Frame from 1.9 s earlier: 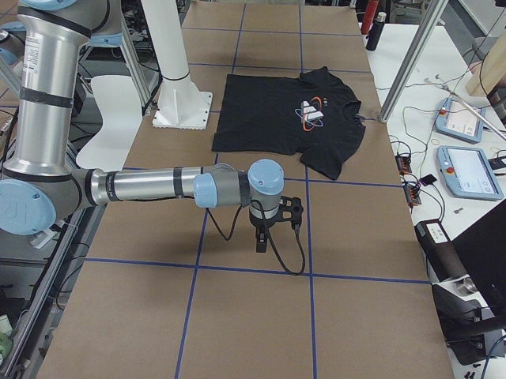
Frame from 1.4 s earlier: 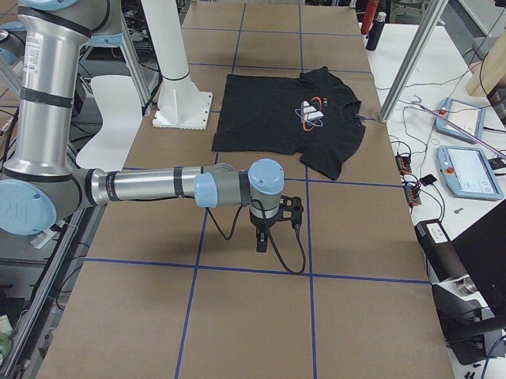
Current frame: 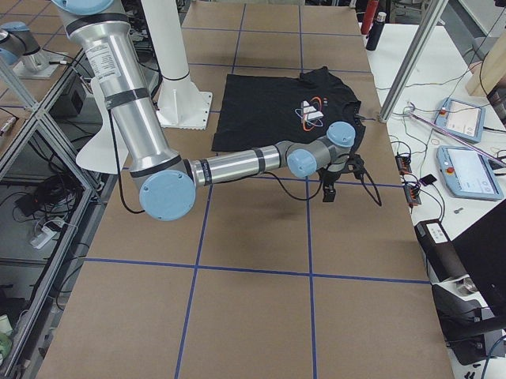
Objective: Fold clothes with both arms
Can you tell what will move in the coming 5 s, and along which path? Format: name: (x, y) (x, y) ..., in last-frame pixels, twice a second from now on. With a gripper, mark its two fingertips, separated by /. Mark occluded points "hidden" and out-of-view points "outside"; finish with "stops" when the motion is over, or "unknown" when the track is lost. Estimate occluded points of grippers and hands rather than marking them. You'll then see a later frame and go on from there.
robot's right gripper: (321, 181)/(325, 201) (333, 167)/(335, 184) (337, 163)/(338, 178) (336, 168)/(337, 181) (335, 172)/(336, 184) (335, 177)/(335, 181) (336, 168)/(336, 169) (325, 147)/(325, 147) (330, 130)/(330, 130) (328, 121)/(328, 121) (328, 120)/(328, 121)

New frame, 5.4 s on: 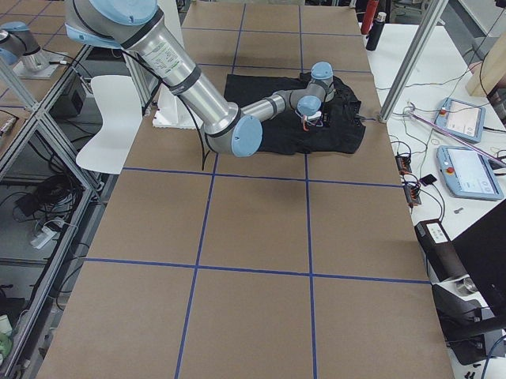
robot's left gripper: outside (295, 1)/(292, 6) (310, 27)/(307, 31) (317, 47)/(314, 51) (320, 56)/(318, 60) (323, 59)/(320, 63) (324, 63)/(323, 66) stops
robot's right gripper: (328, 118)/(327, 127) (317, 114)/(314, 130) (303, 121)/(300, 138) (294, 137)/(290, 154) (287, 148)/(283, 166) (286, 147)/(281, 165) (286, 143)/(281, 161) (284, 144)/(279, 162) (284, 145)/(279, 163) (284, 144)/(279, 162) (285, 141)/(280, 160)

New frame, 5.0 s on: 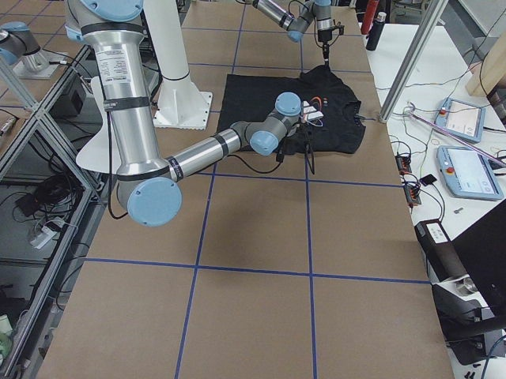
robot's left gripper: (326, 66)/(326, 66) (321, 73)/(321, 73) (322, 83)/(322, 83) (327, 85)/(327, 85) (320, 83)/(323, 86) (307, 71)/(308, 72) (300, 68)/(301, 69) (297, 68)/(299, 69) (294, 70)/(296, 70) stops
robot's right gripper: (285, 141)/(280, 160) (286, 141)/(281, 160) (286, 141)/(281, 160) (286, 142)/(281, 160) (288, 138)/(282, 156) (279, 126)/(270, 142) (247, 120)/(235, 133) (225, 132)/(213, 143) (222, 138)/(210, 148) stops

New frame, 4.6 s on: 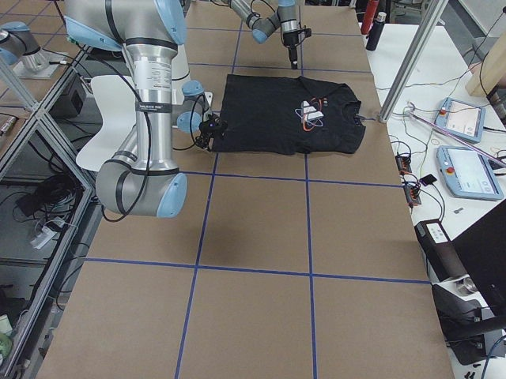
robot's left gripper: (293, 70)/(295, 70) (293, 70)/(295, 70) (294, 70)/(296, 70) (293, 70)/(295, 70) (293, 69)/(295, 70) (286, 64)/(290, 64) (258, 66)/(264, 68) (239, 72)/(245, 76) (233, 72)/(237, 76) (229, 74)/(232, 78) (226, 75)/(229, 78)
robot's right gripper: (222, 141)/(210, 151) (221, 142)/(210, 152) (221, 143)/(210, 152) (220, 145)/(212, 152) (217, 147)/(216, 147) (216, 141)/(216, 142) stops

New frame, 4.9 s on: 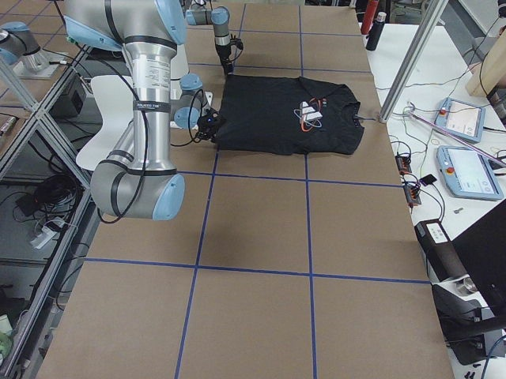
black printed t-shirt: (287, 115) (287, 115) (285, 114) (280, 112) (286, 113) (296, 113) (305, 113) (309, 113) (311, 114) stops
robot's left gripper: (226, 75)/(229, 79) (227, 75)/(227, 76) (224, 70)/(224, 70) (217, 63)/(217, 63) (233, 61)/(233, 61) (263, 55)/(263, 55) (289, 51)/(289, 51) (300, 50)/(300, 50) (312, 57)/(312, 57) (320, 63)/(320, 63) (323, 65)/(323, 65)
robot's right gripper: (214, 141)/(213, 142) (214, 142)/(213, 142) (214, 141)/(213, 141) (209, 135)/(209, 135) (230, 126)/(229, 126) (265, 116)/(265, 117) (293, 125)/(292, 125) (314, 129)/(314, 130) (331, 135)/(331, 135) (339, 143)/(338, 144) (340, 143)/(339, 144)

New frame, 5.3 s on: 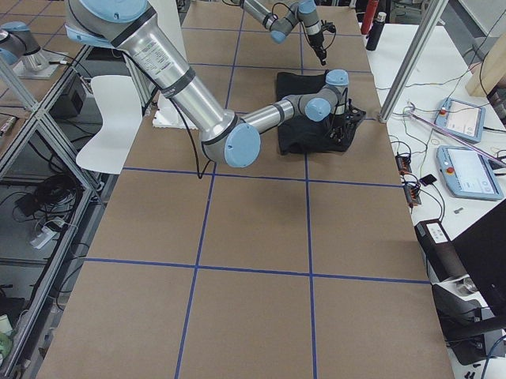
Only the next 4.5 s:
black printed t-shirt: (314, 115) (314, 115) (314, 115) (314, 115) (314, 115) (314, 115) (313, 116) (312, 117) (295, 123) (276, 130)
robot's right gripper: (340, 143)/(339, 144) (343, 134)/(337, 142) (332, 126)/(320, 139) (306, 130)/(292, 143) (296, 137)/(283, 149) (293, 141)/(279, 153) (290, 144)/(282, 151) (283, 144)/(283, 145) (264, 144)/(264, 144) (218, 132)/(218, 132)

